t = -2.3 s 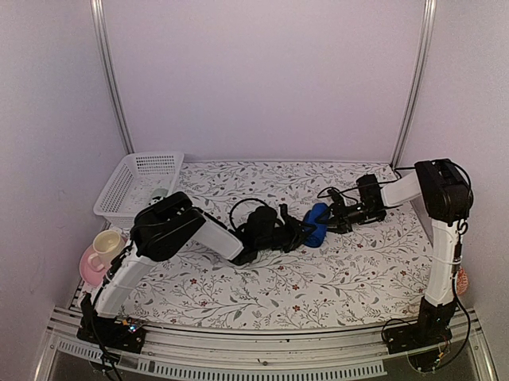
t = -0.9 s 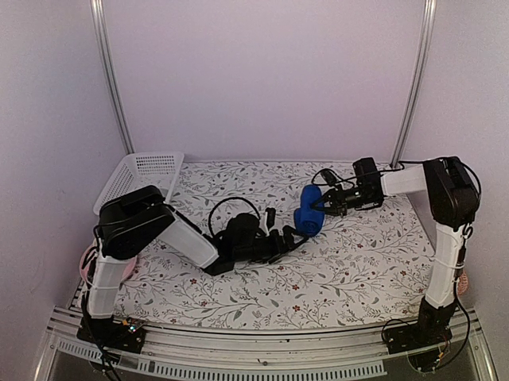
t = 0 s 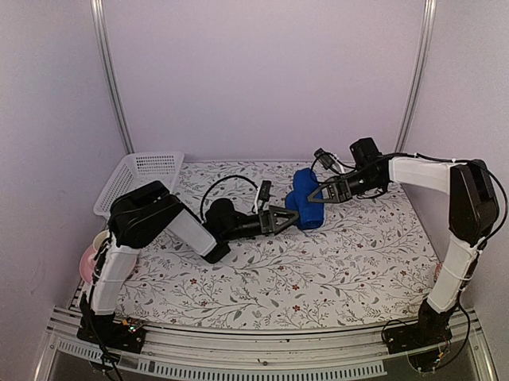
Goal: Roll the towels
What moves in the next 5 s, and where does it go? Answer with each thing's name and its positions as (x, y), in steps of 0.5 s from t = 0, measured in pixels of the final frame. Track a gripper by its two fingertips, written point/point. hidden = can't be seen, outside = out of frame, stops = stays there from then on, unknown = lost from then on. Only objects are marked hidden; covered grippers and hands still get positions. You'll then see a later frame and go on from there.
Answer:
blue rolled towel: (306, 199) (306, 204) (306, 208) (305, 208) (301, 207) (291, 204) (230, 175) (164, 170) (133, 183) (135, 196) (137, 202)
robot's left gripper: (296, 218)/(299, 214) (302, 219)/(302, 216) (304, 220)/(304, 217) (306, 222)/(308, 219) (306, 223)/(307, 222) (293, 219)/(294, 219) (215, 181)/(217, 180) (144, 166)/(146, 166) (132, 195)/(134, 194) (135, 205)/(137, 204) (139, 215)/(141, 214)
robot's right gripper: (309, 199)/(309, 199) (308, 203)/(308, 203) (307, 207)/(308, 207) (305, 209)/(306, 209) (304, 210)/(306, 209) (308, 205)/(313, 202) (314, 203)/(321, 201) (316, 200)/(322, 196) stops

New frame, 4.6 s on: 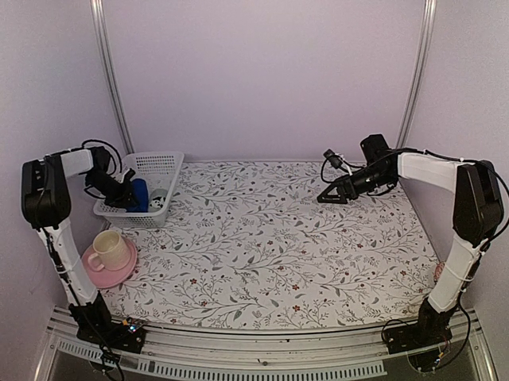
robot's left gripper: (137, 208)/(139, 207) (134, 216)/(141, 214) (121, 211)/(134, 207) (114, 193)/(129, 191) (130, 200)/(145, 199) (131, 200)/(146, 200) (135, 196)/(149, 197) (132, 203)/(146, 204) (128, 211)/(142, 212) (134, 211)/(137, 211) (145, 211)/(148, 210)

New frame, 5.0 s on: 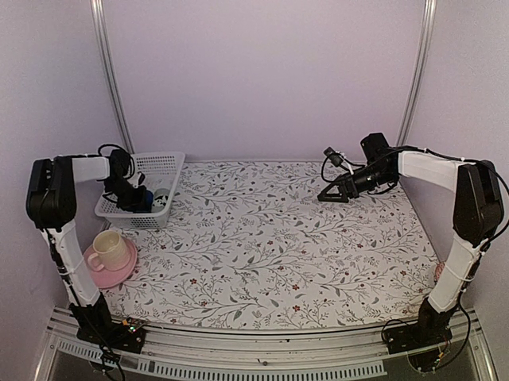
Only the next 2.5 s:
robot's left gripper: (145, 211)/(148, 210) (141, 212)/(154, 210) (132, 189)/(155, 187) (155, 181)/(182, 184) (162, 182)/(192, 189) (154, 199)/(185, 205)
robot's right gripper: (320, 198)/(323, 195) (320, 198)/(323, 195) (326, 194)/(333, 188) (367, 174)/(384, 164) (388, 181)/(412, 169) (391, 196)/(417, 182)

